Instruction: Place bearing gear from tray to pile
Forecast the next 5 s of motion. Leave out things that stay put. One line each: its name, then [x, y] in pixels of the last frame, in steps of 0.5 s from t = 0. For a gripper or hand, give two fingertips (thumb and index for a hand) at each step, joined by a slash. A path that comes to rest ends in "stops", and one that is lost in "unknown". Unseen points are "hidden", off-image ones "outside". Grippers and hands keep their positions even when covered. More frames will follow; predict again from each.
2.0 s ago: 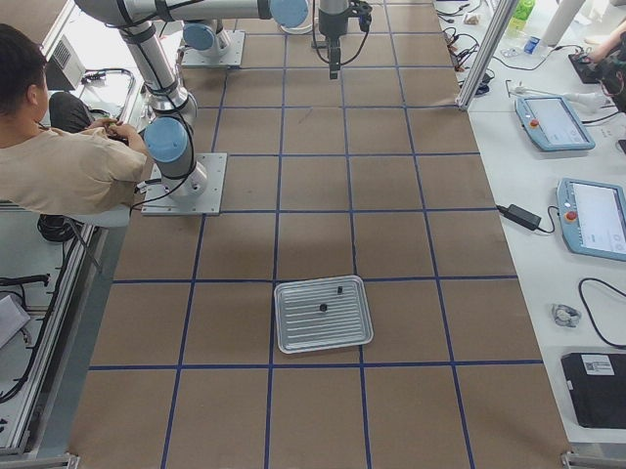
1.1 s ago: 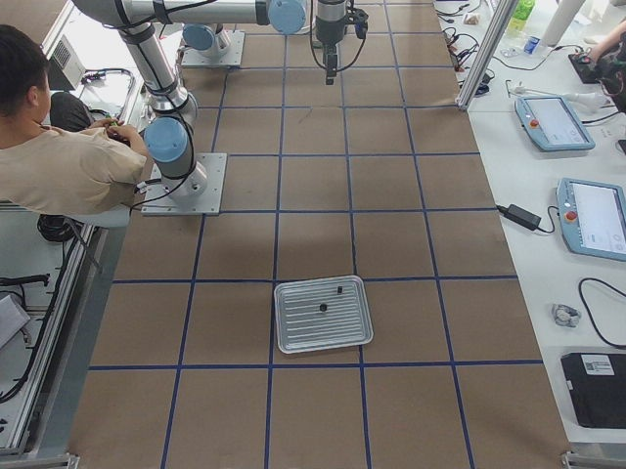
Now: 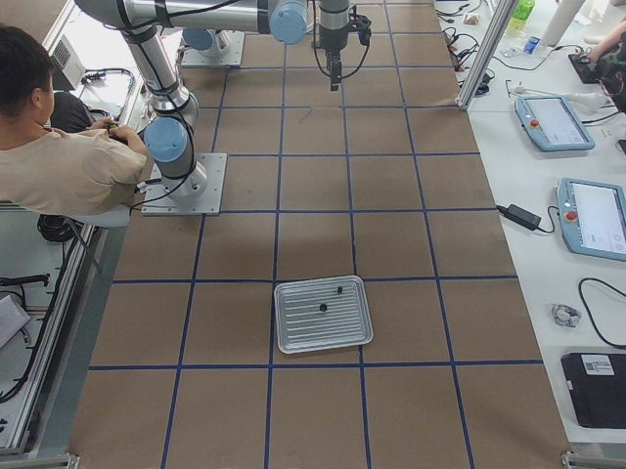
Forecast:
second person's hand: [591, 61]/[583, 60] [591, 60]/[583, 58] [591, 55]/[584, 52] [593, 42]/[585, 36] [603, 41]/[596, 37] stops
robot's right gripper: [330, 73]/[334, 92] [327, 75]/[331, 94] [330, 84]/[333, 105] [335, 117]/[338, 140] [328, 163]/[333, 189] [330, 238]/[338, 267] [322, 292]/[329, 321] [317, 294]/[323, 321] [317, 296]/[322, 319] stops

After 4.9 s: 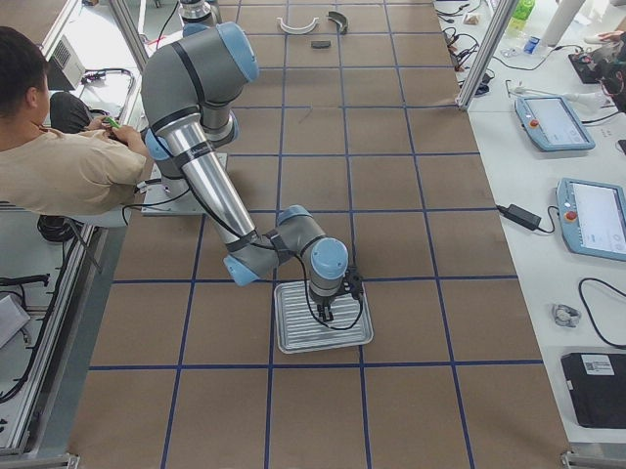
small black bearing gear: hidden hidden hidden [329, 289] [326, 241] [322, 187] [319, 150] [315, 113] hidden hidden hidden
robot's left gripper: outside outside outside outside outside outside outside outside outside outside outside/[339, 2]
robot's right gripper: [318, 300]/[322, 319] [318, 302]/[321, 317] [319, 307]/[321, 313] [322, 294]/[324, 301] [325, 231]/[326, 238] [321, 166]/[321, 171] [315, 122]/[314, 126] [315, 100]/[314, 104] [316, 92]/[314, 96] [321, 88]/[316, 100] [330, 99]/[328, 115]

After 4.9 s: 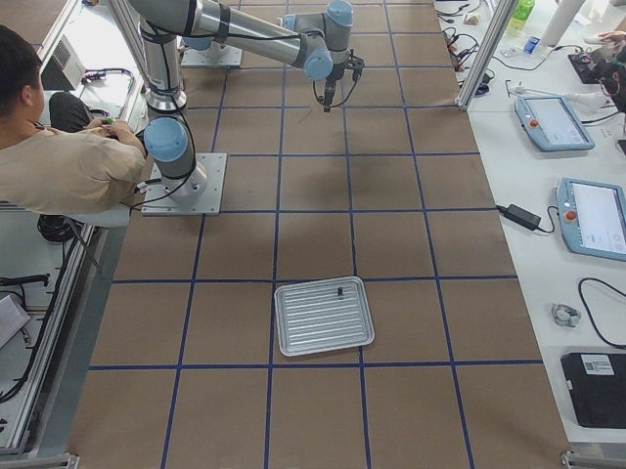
seated person's left hand: [101, 122]/[109, 120] [113, 118]/[117, 110] [104, 111]/[102, 107] [92, 103]/[84, 103] [14, 51]/[6, 45] [15, 31]/[6, 29] [27, 28]/[18, 27] [40, 32]/[32, 33] [60, 54]/[51, 55] [70, 64]/[61, 65] [76, 68]/[66, 69]
robot's left gripper: outside [335, 23]/[337, 36] [323, 61]/[324, 75] [318, 80]/[318, 94] [319, 87]/[319, 101] [317, 91]/[317, 103] [317, 94]/[317, 104] [318, 97]/[318, 101] [319, 91]/[319, 94] [314, 73]/[314, 76] [307, 49]/[306, 52]
robot's right gripper: [328, 94]/[324, 110] [340, 123]/[338, 140] [344, 165]/[342, 185] [346, 218]/[346, 243] [352, 261]/[353, 284] [348, 276]/[348, 299] [342, 276]/[342, 299] [339, 279]/[340, 302] [339, 282]/[339, 302] stops

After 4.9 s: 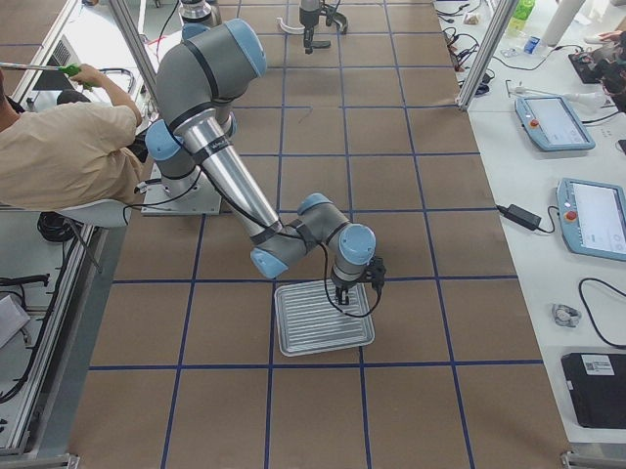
small black bearing gear: [339, 291] [339, 283] [339, 274] [334, 234] [323, 167] [315, 119] [316, 100] [317, 95] [314, 100] stops
seated person's left hand: [76, 70]/[66, 71] [76, 56]/[66, 58] [75, 42]/[66, 45] [67, 31]/[58, 34] [51, 21]/[43, 25] outside outside [20, 21]/[11, 25] [20, 24]/[11, 29] [18, 33]/[9, 38] [16, 42]/[6, 46]
robot's left gripper: [308, 53]/[307, 57] [303, 36]/[302, 39] [301, 29]/[300, 32] [302, 33]/[302, 35] [302, 34]/[301, 38] [305, 27]/[302, 38] [307, 33]/[305, 44] [306, 39]/[306, 51] [306, 42]/[307, 54] [306, 52]/[308, 65] [305, 73]/[307, 86]
robot's right gripper: [338, 286]/[338, 300] [338, 290]/[338, 297] [339, 283]/[338, 290] [335, 215]/[335, 221] [324, 157]/[322, 162] [318, 114]/[316, 118] [318, 90]/[317, 94] [317, 93]/[317, 97] [323, 91]/[325, 102] [338, 89]/[343, 107] [345, 72]/[349, 91]

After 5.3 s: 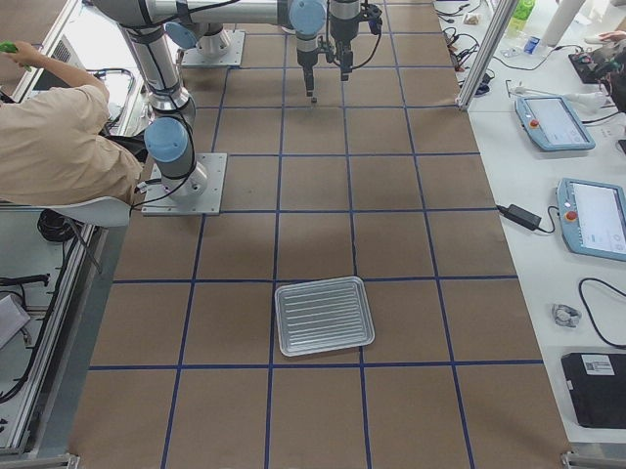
seated person's left hand: [15, 48]/[5, 52] [30, 39]/[20, 44] [45, 31]/[35, 36] [50, 28]/[41, 33] [56, 26]/[47, 31] [56, 23]/[48, 28] [28, 19]/[21, 23] [15, 17]/[8, 18] [6, 17]/[0, 15] outside outside
robot's left gripper: [306, 84]/[308, 97] [309, 91]/[310, 105] [314, 93]/[316, 107] [314, 98]/[315, 104] [315, 99]/[315, 103] [319, 86]/[319, 90] [322, 52]/[321, 56] [321, 28]/[321, 31] [322, 29]/[322, 31] [321, 33]/[321, 36] [319, 33]/[319, 36]
robot's right gripper: [338, 61]/[343, 80] [329, 53]/[333, 72] [323, 53]/[328, 71] stops

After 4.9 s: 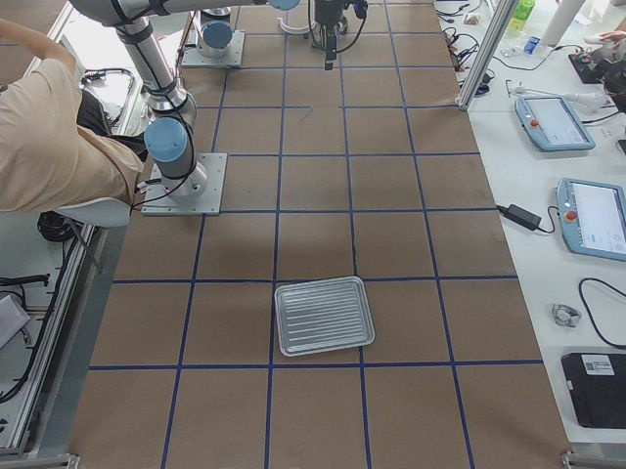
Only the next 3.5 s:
robot's left gripper: [320, 33]/[319, 36] [319, 34]/[318, 36] [321, 26]/[320, 34] [325, 9]/[324, 20] outside outside outside outside

